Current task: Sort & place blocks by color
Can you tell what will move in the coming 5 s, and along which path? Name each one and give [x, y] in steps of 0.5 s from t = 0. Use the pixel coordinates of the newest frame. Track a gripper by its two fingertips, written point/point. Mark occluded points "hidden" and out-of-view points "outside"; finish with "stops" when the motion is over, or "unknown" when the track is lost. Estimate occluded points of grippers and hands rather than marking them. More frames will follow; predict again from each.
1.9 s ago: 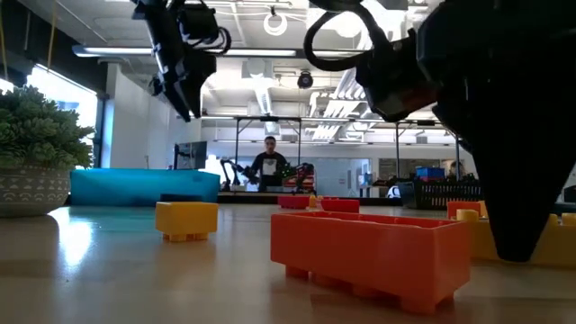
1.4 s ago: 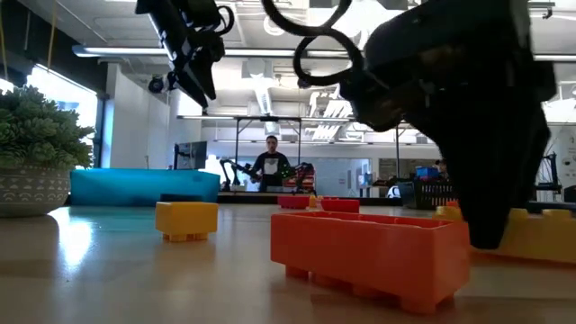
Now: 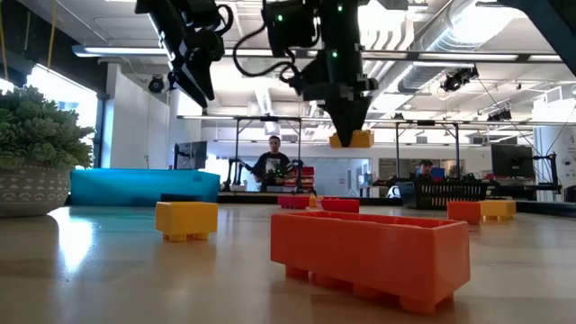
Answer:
long yellow block: [352, 140] [382, 140] [415, 147] [432, 161] hidden hidden hidden hidden hidden hidden hidden
robot's left gripper: [205, 104]/[211, 98] [208, 103]/[214, 97] [243, 80]/[248, 76] [266, 86]/[270, 86] [271, 132]/[278, 130] [282, 130]/[284, 131] [250, 148]/[251, 145] [229, 150]/[229, 144] [195, 127]/[189, 118] [152, 103]/[122, 90] [125, 63]/[65, 46]
robot's right gripper: [348, 146]/[353, 143] [378, 146]/[381, 142] [414, 151]/[418, 148] [431, 172]/[435, 168] [429, 175]/[437, 169] [429, 175]/[437, 169] [426, 176]/[434, 170] [425, 177]/[433, 172] [433, 177]/[442, 172] [417, 148]/[430, 148] [402, 128]/[414, 131]

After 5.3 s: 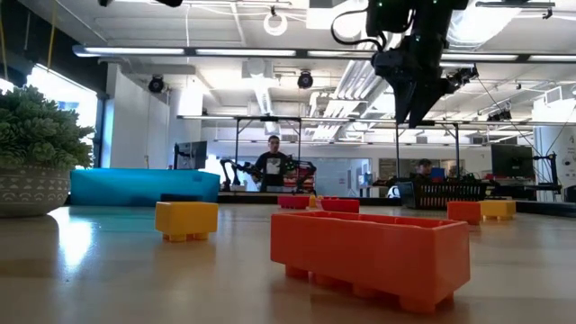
orange block: hidden hidden hidden hidden hidden [32, 180] [179, 81] [277, 48] [317, 28] [325, 24] [343, 34]
robot's left gripper: [125, 29]/[46, 4] [47, 100]/outside [33, 207]/outside [48, 255]/outside [19, 272]/outside [82, 218]/[54, 219] [208, 119]/[197, 118] [270, 85]/[267, 82] [305, 65]/[306, 60] [318, 52]/[320, 47] [319, 51]/[325, 41]
robot's right gripper: [399, 124]/[411, 128] [397, 121]/[409, 126] [395, 121]/[408, 125] [395, 120]/[408, 125] [395, 121]/[408, 125] [395, 114]/[409, 121] [398, 89]/[411, 103] [344, 8]/[347, 37] [331, 0]/[330, 24] [327, 10]/[326, 31] [329, 21]/[329, 28]

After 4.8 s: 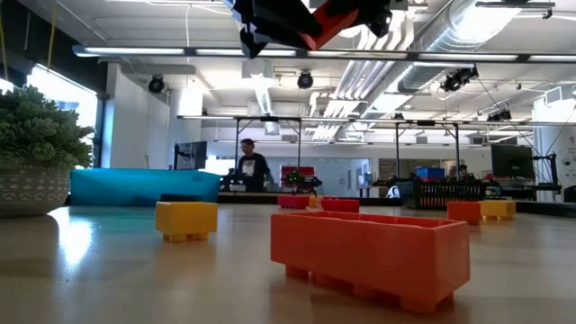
orange block: [328, 22] [365, 50] hidden hidden hidden hidden hidden hidden hidden hidden hidden
robot's left gripper: [319, 51]/[322, 45] [318, 53]/[325, 40] [318, 54]/[324, 40] [317, 55]/[323, 42] [310, 63]/[316, 51] [310, 64]/[316, 52] [306, 75]/[313, 65] [301, 85]/[309, 78] [294, 93]/[302, 87] [292, 96]/[299, 91] [289, 98]/[296, 94]
robot's right gripper: [326, 18]/[326, 26] [366, 45]/[366, 53] [535, 26]/[527, 41] outside outside outside outside [468, 73]/[465, 82] [463, 104]/[453, 109] [471, 138]/[449, 142] [530, 176]/[501, 177]

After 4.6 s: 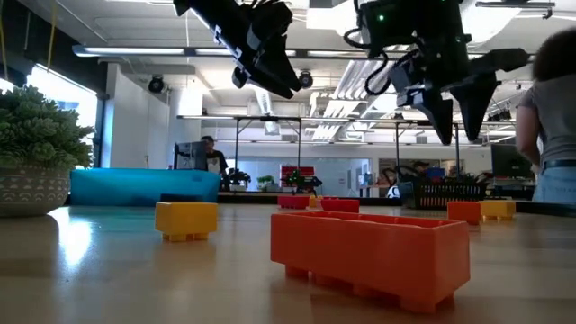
long yellow block: [493, 210] [493, 210] [493, 210] [486, 206] [451, 176] [423, 153] [431, 163] hidden hidden hidden hidden
robot's left gripper: [292, 96]/[299, 91] [288, 100]/[294, 96] [287, 101]/[293, 97] [287, 101]/[294, 96] [285, 103]/[292, 97] [281, 106]/[288, 101] [282, 106]/[288, 101] [282, 105]/[287, 102] [282, 105]/[287, 102] [303, 93]/[313, 84] [324, 109]/[335, 102]
robot's right gripper: [475, 142]/[453, 146] [527, 186]/[498, 185] [517, 205]/[487, 203] [519, 221]/[502, 218] [446, 185]/[440, 182] [420, 148]/[423, 145] [431, 170]/[435, 168] [435, 186]/[439, 184] [429, 178]/[437, 175] [394, 131]/[406, 132] [378, 112]/[391, 115]

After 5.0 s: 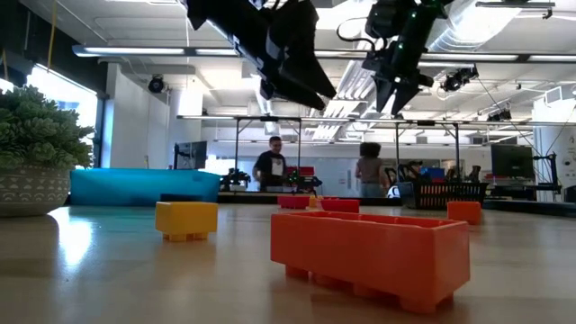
red block: [340, 206] [340, 206] [343, 207] [352, 208] [356, 209] [348, 203] [318, 174] [257, 149] [199, 133] [187, 148] [175, 164]
robot's left gripper: [324, 109]/[335, 102] [333, 164]/[343, 163] [336, 198]/[345, 201] [348, 201]/[356, 206] [356, 206]/[359, 213] [362, 217]/[363, 223] [329, 186]/[331, 187] [271, 123]/[275, 124] [198, 133]/[204, 134] [173, 150]/[180, 152] [171, 172]/[178, 174]
robot's right gripper: [378, 112]/[391, 115] [372, 109]/[387, 113] [372, 109]/[387, 113] [372, 109]/[387, 113] [373, 109]/[387, 113] [373, 110]/[388, 113] [370, 108]/[384, 112] [352, 99]/[366, 105] [329, 88]/[340, 95] [314, 128]/[324, 133] [311, 163]/[321, 167]

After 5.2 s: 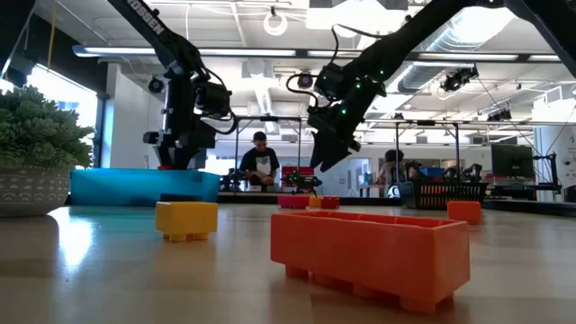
long yellow block: [321, 202] [321, 202] [322, 202] [322, 202] [323, 202] [330, 194] [347, 159] [393, 138] [428, 158] [441, 173] [441, 177]
robot's left gripper: [170, 175]/[178, 177] [170, 172]/[181, 174] [185, 144]/[197, 144] [203, 125]/[215, 123] [203, 125]/[215, 123] [203, 125]/[214, 123] [206, 124]/[215, 123] [217, 122]/[223, 120] [223, 120]/[228, 118] [229, 118]/[236, 114] [215, 114]/[223, 108]
robot's right gripper: [311, 168]/[320, 171] [312, 178]/[319, 179] [315, 183]/[321, 184] [318, 200]/[323, 199] [322, 209]/[328, 207] [329, 205]/[333, 204] [343, 163]/[349, 164] [390, 139]/[397, 137] [437, 163]/[443, 160] [432, 181]/[435, 177] [435, 183]/[439, 176]

